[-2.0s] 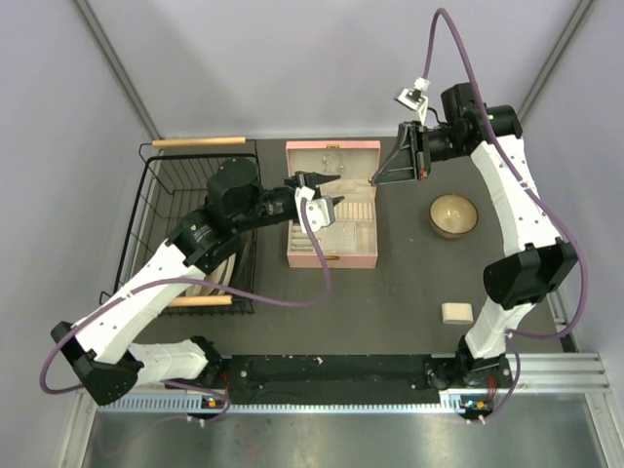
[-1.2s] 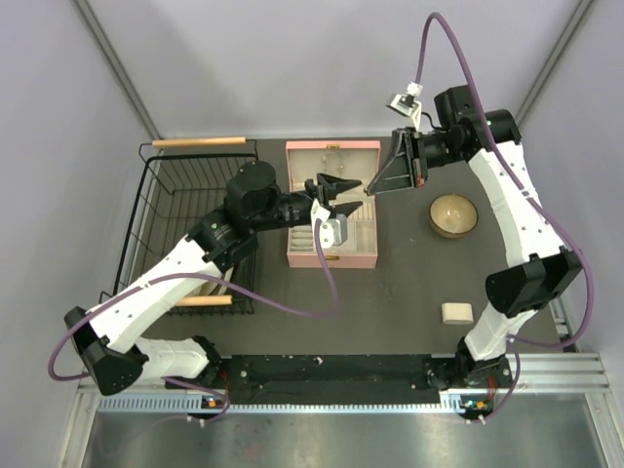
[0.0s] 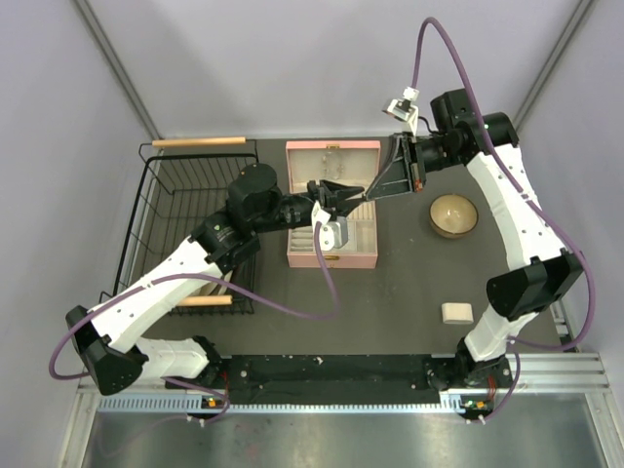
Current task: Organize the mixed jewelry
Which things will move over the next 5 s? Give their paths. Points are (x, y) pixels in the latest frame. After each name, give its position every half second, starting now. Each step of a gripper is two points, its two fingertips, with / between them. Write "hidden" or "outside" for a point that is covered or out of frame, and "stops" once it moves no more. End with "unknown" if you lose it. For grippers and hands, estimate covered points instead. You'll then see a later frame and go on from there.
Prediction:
robot's left gripper: (365, 191)/(365, 199) (366, 196)/(366, 199) (365, 197)/(365, 200) (365, 199)/(365, 201) (362, 201)/(362, 204) (344, 213)/(344, 216) (331, 222)/(331, 224) (331, 222)/(331, 224) (332, 224)/(332, 226) (329, 229)/(329, 231) (327, 234)/(327, 236)
robot's right gripper: (364, 198)/(364, 198) (364, 199)/(364, 199) (366, 201)/(364, 200) (368, 201)/(366, 200) (372, 197)/(370, 195) (389, 187)/(389, 186) (392, 195)/(392, 194) (398, 203)/(399, 203) (405, 210)/(406, 208) (405, 212)/(406, 211) (405, 215)/(406, 214)

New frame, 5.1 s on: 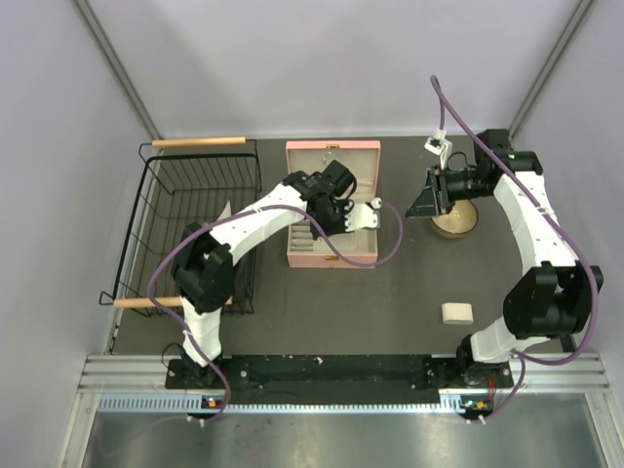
robot's left gripper: (327, 235)/(327, 237) (327, 237)/(327, 239) (327, 238)/(327, 240) (327, 240)/(327, 241) (327, 239)/(327, 241) (327, 239)/(327, 240) (327, 239)/(327, 241) (328, 239)/(327, 241) (327, 237)/(327, 241) (329, 232)/(329, 239) (331, 220)/(332, 228)
robot's right gripper: (405, 215)/(406, 214) (406, 215)/(407, 214) (407, 214)/(409, 213) (408, 215)/(410, 213) (408, 216)/(410, 215) (408, 216)/(410, 215) (408, 216)/(410, 215) (408, 217)/(410, 216) (410, 218)/(412, 217) (411, 219)/(413, 218) (426, 251)/(431, 247)

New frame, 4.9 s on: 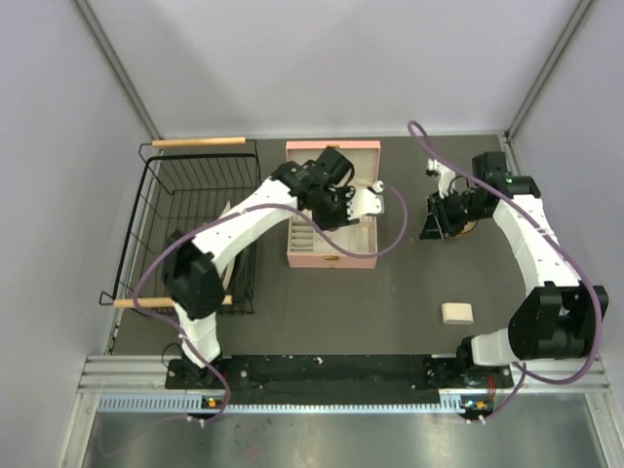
cream jewelry cushion: (457, 313) (457, 313) (457, 313) (457, 313) (457, 311) (439, 280) (391, 241) (372, 237) (367, 233) stops
robot's left gripper: (333, 222)/(334, 230) (321, 218)/(323, 228) (304, 210)/(308, 219) (297, 209)/(302, 218) (294, 207)/(299, 216) (286, 201)/(292, 210) (260, 184)/(269, 190) (239, 174)/(250, 178) (235, 171)/(246, 175) (235, 173)/(246, 177) (234, 176)/(245, 180)
robot's right gripper: (420, 237)/(424, 235) (445, 289)/(455, 274) (454, 316)/(466, 286) (452, 326)/(458, 295) (451, 317)/(456, 296) (435, 271)/(439, 263) (384, 238)/(392, 231) (364, 231)/(374, 228) (361, 227)/(371, 226) stops

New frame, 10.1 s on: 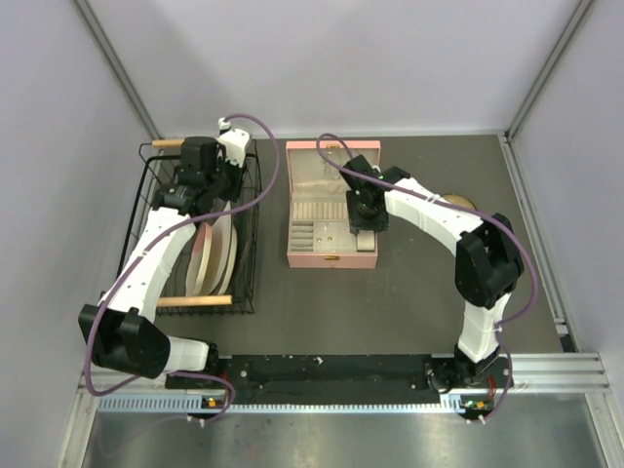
robot's left gripper: (231, 180)/(242, 185) (231, 180)/(242, 185) (233, 179)/(246, 185) (231, 174)/(255, 186) (235, 167)/(265, 182) (235, 157)/(267, 174) (237, 158)/(268, 175) stops
robot's right gripper: (358, 233)/(373, 231) (355, 232)/(374, 230) (359, 223)/(380, 220) (367, 204)/(393, 195) (379, 183)/(410, 169) (377, 174)/(405, 158) (365, 166)/(389, 149) (356, 168)/(376, 150) (351, 169)/(368, 150) (353, 180)/(368, 162) (357, 189)/(372, 169)

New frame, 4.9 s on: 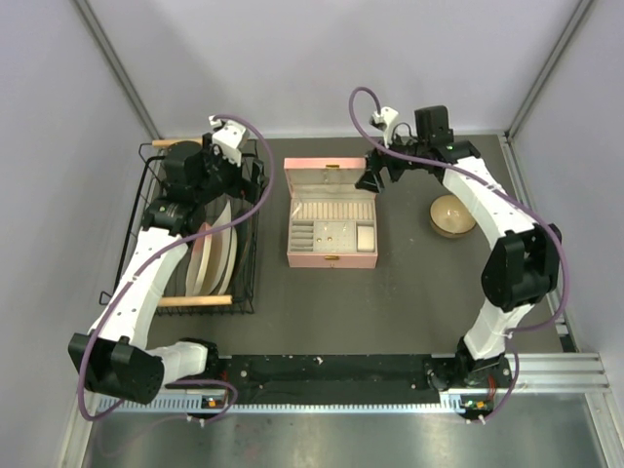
pink jewelry box: (331, 213) (332, 230) stops
robot's left gripper: (239, 161)/(269, 178) (240, 164)/(270, 180) (245, 167)/(274, 184) (246, 170)/(274, 187) (241, 168)/(271, 185) (229, 166)/(262, 180) stops
robot's right gripper: (356, 186)/(371, 166) (364, 203)/(378, 181) (357, 216)/(370, 191) (341, 222)/(358, 197) (333, 227)/(350, 202) (331, 235)/(348, 209) (330, 239)/(346, 212) (331, 241)/(347, 213) (335, 245)/(351, 217) (342, 260)/(357, 232) (341, 260)/(356, 232)

